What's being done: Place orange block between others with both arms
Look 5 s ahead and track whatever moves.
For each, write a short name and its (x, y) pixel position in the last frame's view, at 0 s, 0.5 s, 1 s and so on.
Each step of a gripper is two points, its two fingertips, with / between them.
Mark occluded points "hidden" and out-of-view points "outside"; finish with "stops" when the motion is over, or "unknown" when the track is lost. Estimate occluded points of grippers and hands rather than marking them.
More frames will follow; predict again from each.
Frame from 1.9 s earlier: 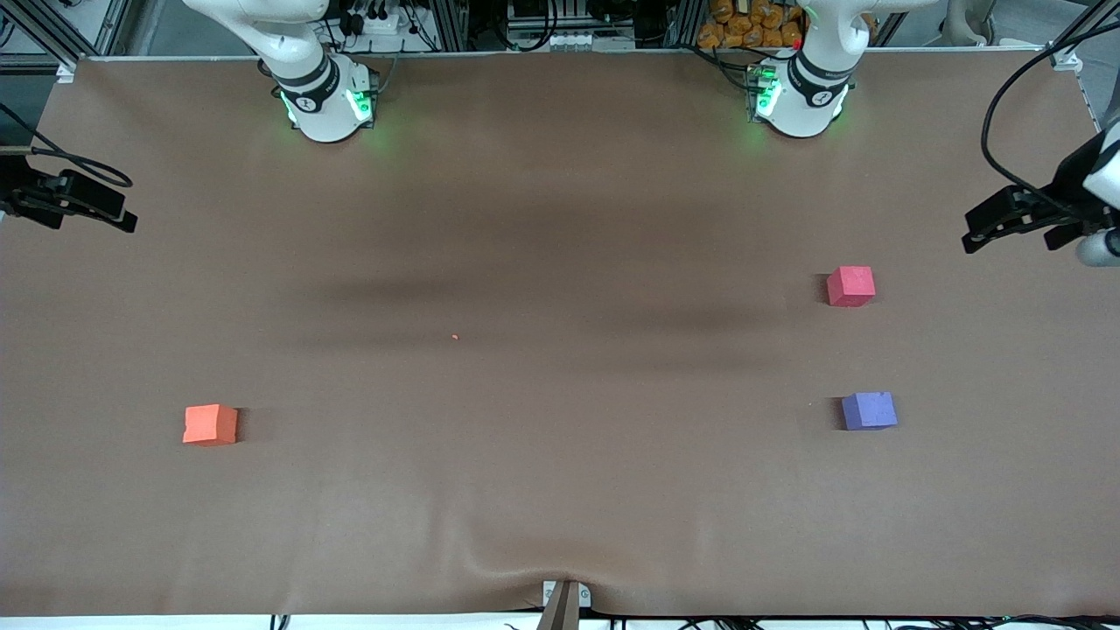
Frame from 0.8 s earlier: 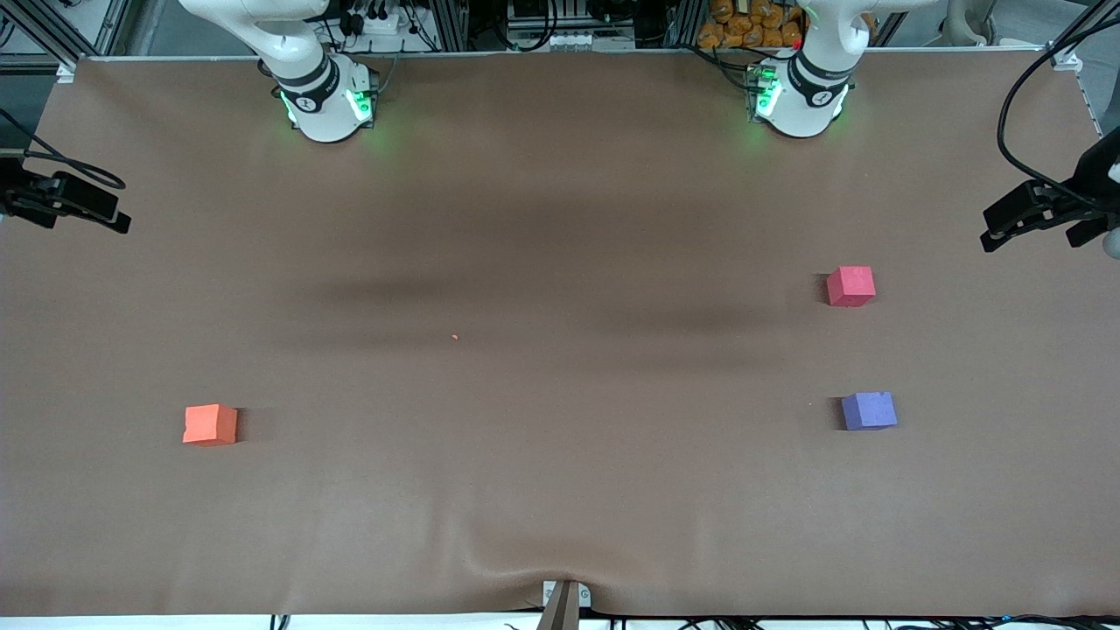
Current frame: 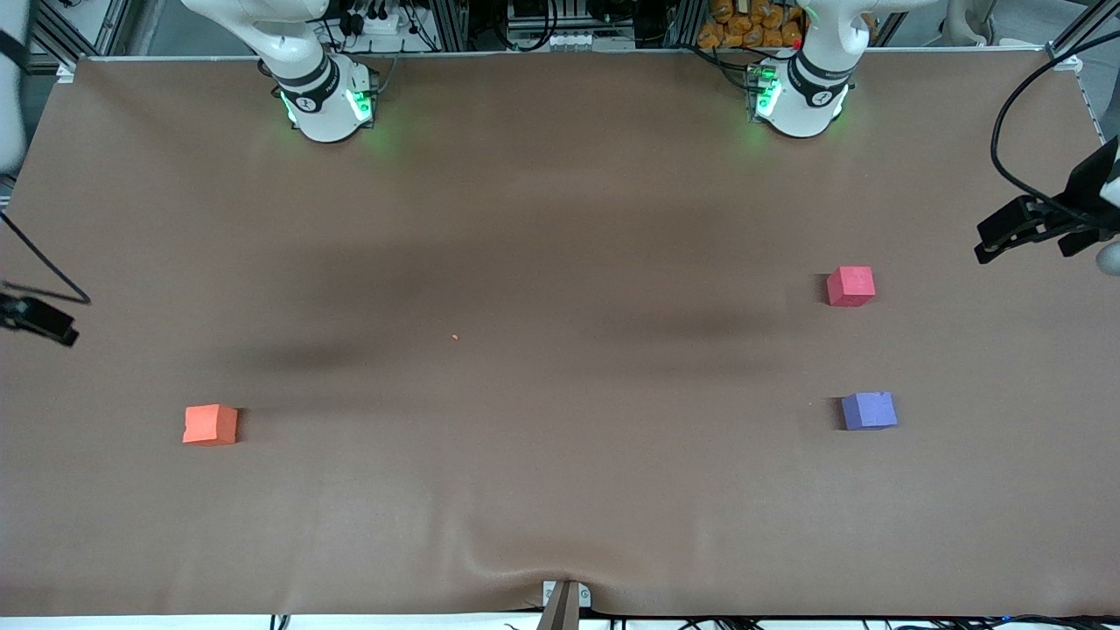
orange block: (210, 425) (210, 425) (210, 425) (209, 427) (248, 445) (399, 422) (529, 356) (557, 329) (540, 330) (530, 319) (530, 319)
robot's left gripper: (982, 257)/(1059, 250) (963, 262)/(1039, 256) (971, 269)/(1048, 263) (977, 270)/(1054, 263) (979, 270)/(1056, 263) (977, 269)/(1055, 262) (975, 266)/(1053, 260) (971, 268)/(1048, 263) (968, 269)/(1045, 264) (960, 277)/(1035, 271) (850, 307)/(917, 301)
robot's right gripper: (1, 327)/(72, 340) (102, 394)/(162, 401) (157, 423)/(210, 423) (182, 418)/(231, 412) (218, 443)/(248, 435) (380, 435)/(403, 419) (538, 351)/(563, 341) (553, 319)/(592, 318) (447, 357)/(496, 360) (267, 400)/(319, 401) (189, 411)/(239, 408)

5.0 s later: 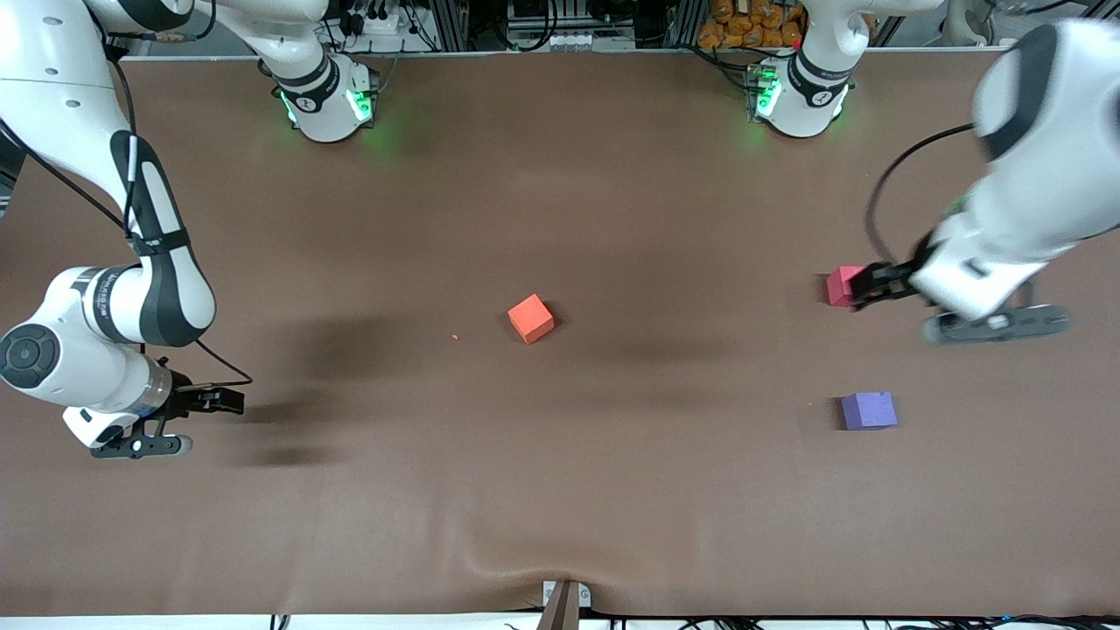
orange block: (530, 319) (530, 319) (530, 319) (530, 319) (530, 321) (530, 324) (529, 329) (550, 333) (690, 340) (829, 346) (892, 352)
robot's left gripper: (855, 306)/(923, 300) (695, 343)/(752, 327) (570, 351)/(619, 331) (533, 338)/(576, 317) (520, 332)/(559, 308) (514, 333)/(551, 307) (510, 335)/(543, 310) (523, 346)/(547, 328) (639, 356)/(669, 341) (816, 355)/(850, 351) (881, 356)/(911, 357)
robot's right gripper: (189, 411)/(239, 408) (149, 394)/(208, 388) (91, 303)/(157, 300) (64, 249)/(133, 248) (61, 252)/(131, 250) (52, 246)/(125, 244) (52, 246)/(126, 244) (53, 245)/(128, 243) (51, 245)/(126, 243) (34, 223)/(104, 229) (56, 229)/(122, 236)

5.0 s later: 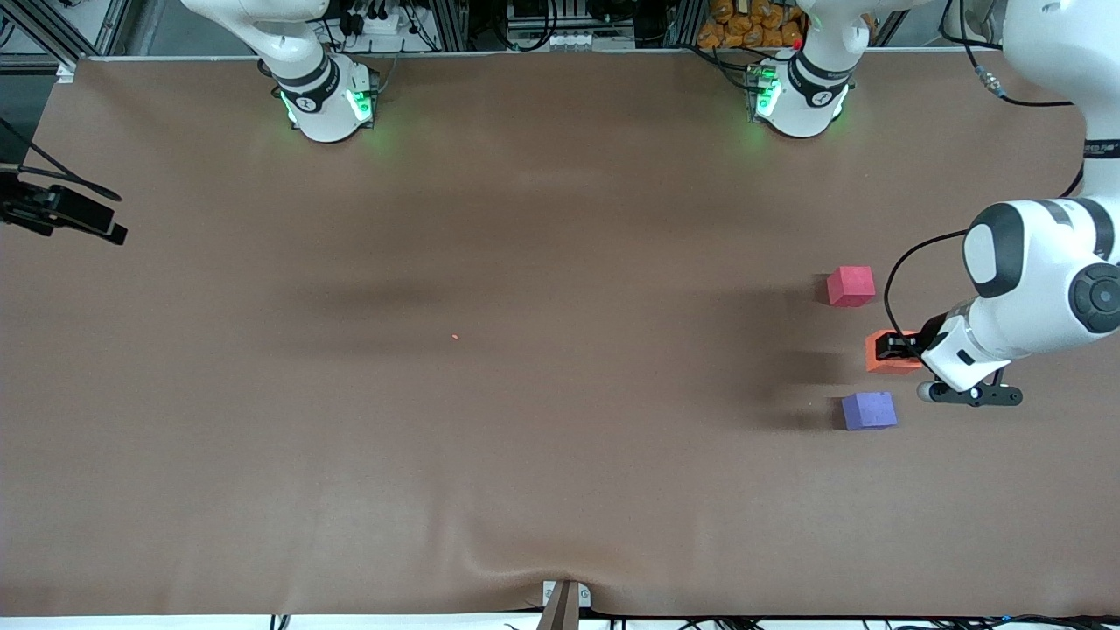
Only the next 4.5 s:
orange block: (893, 352) (879, 355) (866, 357) (864, 353) stops
robot's left gripper: (880, 356)/(911, 357) (867, 358)/(895, 359) (854, 361)/(880, 361) (848, 354)/(874, 354) (851, 354)/(878, 353) (849, 366)/(894, 363) (895, 362)/(949, 358) (931, 299)/(995, 295) (958, 253)/(1028, 247) (952, 214)/(1024, 209)

